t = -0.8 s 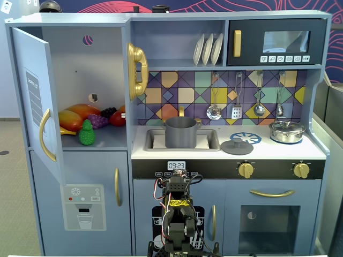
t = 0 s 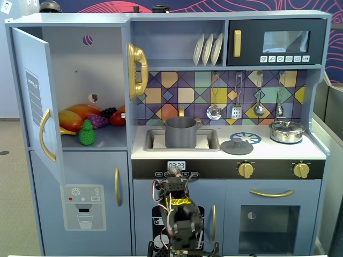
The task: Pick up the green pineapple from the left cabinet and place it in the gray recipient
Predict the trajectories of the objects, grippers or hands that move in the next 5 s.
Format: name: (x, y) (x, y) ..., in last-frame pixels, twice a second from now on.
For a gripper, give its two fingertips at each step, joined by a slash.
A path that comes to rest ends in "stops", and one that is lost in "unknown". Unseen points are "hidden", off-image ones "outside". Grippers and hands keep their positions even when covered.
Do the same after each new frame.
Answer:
green toy pineapple: (87, 133) (87, 133) (87, 133) (87, 133) (87, 133) (87, 133) (86, 132) (104, 121) (147, 106) hidden hidden
black robot gripper: (169, 179)/(172, 179) (127, 164)/(129, 163) (91, 150)/(93, 149) (81, 143)/(86, 141) (77, 139)/(93, 132) (74, 139)/(94, 131) (72, 139)/(88, 133) (94, 128)/(106, 123) (138, 109)/(151, 107) (167, 111)/(180, 111) (172, 116)/(186, 116)

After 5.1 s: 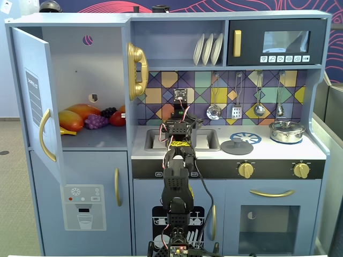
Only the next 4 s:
black robot gripper: (173, 117)/(186, 117) (173, 115)/(190, 115) (174, 147)/(183, 146) (175, 171)/(178, 171) (175, 179)/(178, 179) stops

